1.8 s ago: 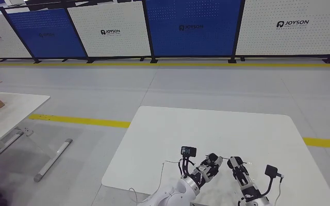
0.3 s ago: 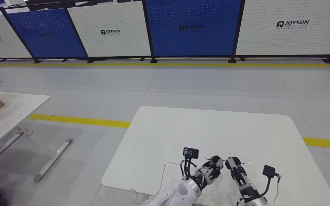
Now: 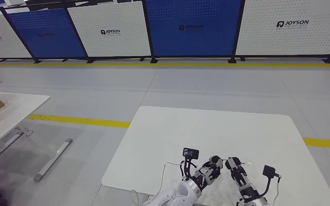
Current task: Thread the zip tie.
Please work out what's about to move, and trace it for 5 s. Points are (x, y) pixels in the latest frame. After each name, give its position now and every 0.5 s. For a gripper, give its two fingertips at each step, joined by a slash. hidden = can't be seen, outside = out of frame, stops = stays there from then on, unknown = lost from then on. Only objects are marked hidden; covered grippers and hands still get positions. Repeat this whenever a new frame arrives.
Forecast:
black zip tie: (216, 160) (218, 157) (217, 158) (217, 158) (217, 158) (217, 157) (217, 157) (218, 158) (217, 157) (212, 153) (211, 150)
black zip tie: (234, 162) (237, 161) (236, 161) (236, 161) (236, 162) (235, 161) (235, 161) (234, 161) (233, 160) (232, 156) (230, 152)
robot's left gripper: (223, 158)/(223, 158) (213, 156)/(230, 161) (218, 156)/(224, 157) (221, 156)/(221, 156) (221, 157)/(222, 157) (220, 155)/(220, 155) (220, 155)/(220, 155) (223, 158)/(223, 158) (222, 157)/(222, 157) (217, 152)/(217, 152) (215, 148)/(216, 148)
robot's right gripper: (228, 157)/(228, 157) (231, 157)/(231, 157) (230, 157)/(231, 157) (230, 157)/(230, 157) (228, 157)/(229, 158) (229, 157)/(231, 159) (231, 158)/(231, 158) (229, 158)/(230, 158) (228, 158)/(229, 158) (231, 159)/(237, 162) (234, 160)/(240, 164)

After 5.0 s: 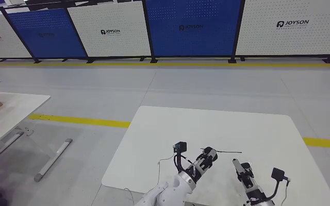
black zip tie: (211, 150) (206, 148) (209, 150) (212, 153) (214, 154) (215, 155) stops
black zip tie: (230, 152) (224, 148) (228, 151) (232, 154) (234, 156) (235, 157) stops
robot's left gripper: (215, 148)/(216, 148) (211, 146)/(211, 146) (214, 148)/(214, 148) (218, 152)/(218, 152) (218, 151)/(218, 151) (220, 153)/(220, 153) (222, 155)/(222, 155) stops
robot's right gripper: (234, 160)/(240, 164) (227, 162)/(246, 158) (223, 162)/(243, 160) (219, 161)/(241, 160) (218, 159)/(234, 158) (218, 159)/(229, 158) (220, 158)/(227, 157) (220, 157)/(225, 156) (222, 157)/(222, 157) (221, 158)/(221, 158) (220, 158)/(220, 158)

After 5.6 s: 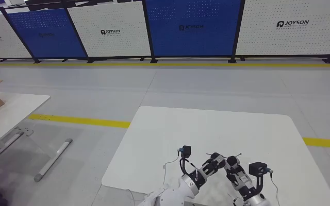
black zip tie: (217, 156) (218, 157) (218, 157) (219, 157) (220, 157) (220, 157) (220, 157) (218, 156) (213, 154) (205, 151) (201, 150)
black zip tie: (233, 159) (233, 160) (234, 160) (233, 160) (229, 161) (225, 162) (225, 162) (223, 161) (220, 159) (211, 156) (207, 155)
robot's left gripper: (223, 155)/(223, 154) (224, 156)/(224, 156) (224, 156)/(224, 156) (225, 156)/(226, 156) (226, 155)/(226, 154) (228, 155)/(228, 155) (227, 155)/(227, 155) (226, 155)/(226, 155) (221, 151)/(221, 151) (206, 147)/(206, 147) (204, 145)/(204, 145)
robot's right gripper: (220, 159)/(229, 157) (221, 159)/(229, 157) (224, 158)/(225, 158) (222, 159)/(222, 159) (220, 160)/(221, 160) (220, 160)/(220, 160) (220, 160)/(220, 160) (219, 161)/(219, 160) (222, 159)/(232, 157) (244, 158)/(258, 158) (246, 158)/(259, 158)

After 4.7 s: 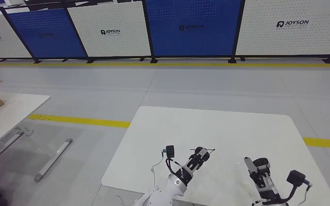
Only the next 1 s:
robot's right gripper: (246, 158)/(258, 158) (260, 155)/(269, 159) (268, 156)/(276, 161)

